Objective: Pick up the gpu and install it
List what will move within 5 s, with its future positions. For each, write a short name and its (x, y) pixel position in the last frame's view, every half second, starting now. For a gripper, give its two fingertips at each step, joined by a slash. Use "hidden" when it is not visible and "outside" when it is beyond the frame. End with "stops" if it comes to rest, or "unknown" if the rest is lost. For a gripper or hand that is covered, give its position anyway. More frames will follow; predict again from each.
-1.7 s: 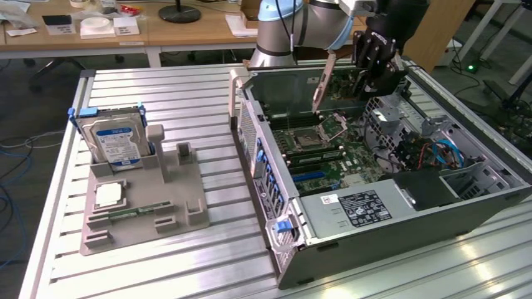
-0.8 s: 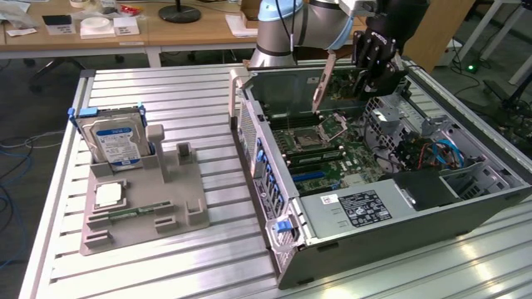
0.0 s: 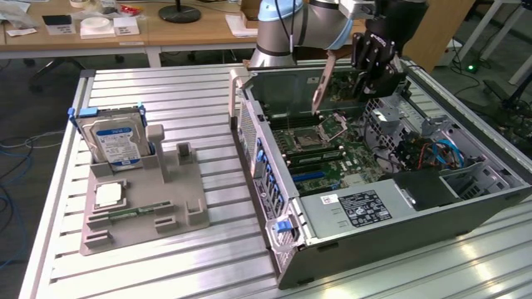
graphics card with metal bracket: (358, 83) (354, 87) (350, 91) (347, 94) (345, 96) (342, 101) (339, 106) (335, 111) (331, 115) (329, 119) (328, 122)
gripper: (355, 96)/(360, 102) (353, 100)/(357, 106) (348, 103)/(353, 110) (346, 105)/(350, 112) (345, 109)/(349, 115) (342, 113)/(346, 119) (338, 117)/(342, 123) (335, 122)/(339, 129) (331, 125)/(335, 132) (330, 128)/(334, 135) (329, 131)/(333, 138)

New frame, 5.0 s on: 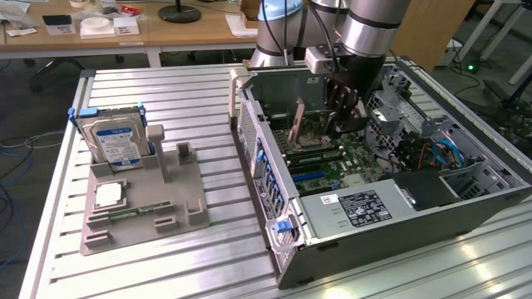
graphics card with metal bracket: (328, 122) (327, 125) (325, 127) (324, 129) (323, 132) (322, 134) (321, 136) (320, 139) (319, 142) (317, 144) (316, 147)
gripper: (329, 131)/(333, 138) (328, 134)/(332, 141) (328, 136)/(332, 143) (328, 138)/(332, 145) (328, 139)/(332, 146) (325, 141)/(329, 148) (325, 144)/(328, 152) (323, 146)/(327, 154) (323, 149)/(326, 156) (322, 151)/(326, 159) (319, 153)/(323, 161)

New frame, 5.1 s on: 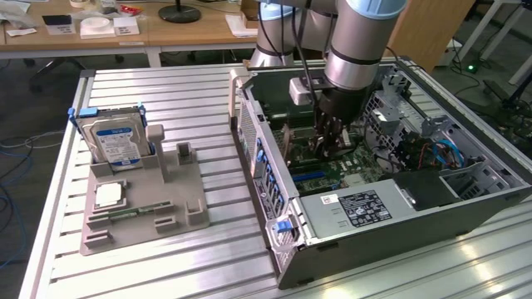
graphics card with metal bracket: (316, 148) (315, 151) (313, 154) (313, 156) (312, 158) (312, 160) stops
gripper: (319, 154)/(322, 161) (317, 157)/(321, 164) (315, 160)/(318, 167) (314, 163)/(317, 170) (312, 165)/(315, 173) (310, 167)/(313, 174) (309, 169)/(312, 176) stops

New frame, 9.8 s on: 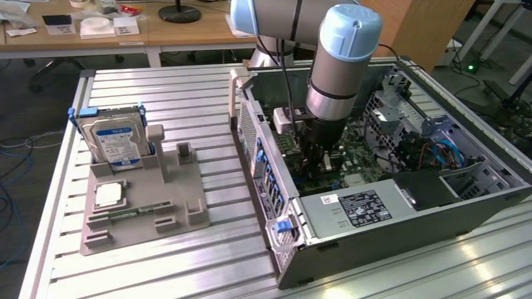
gripper: (305, 174)/(308, 181) (305, 175)/(307, 182) (305, 175)/(307, 183) (304, 175)/(307, 183) (305, 172)/(309, 183) (307, 166)/(311, 177) (309, 159)/(313, 170) (311, 152)/(316, 162) (312, 150)/(317, 160) (314, 154)/(315, 157) (314, 155)/(315, 155)

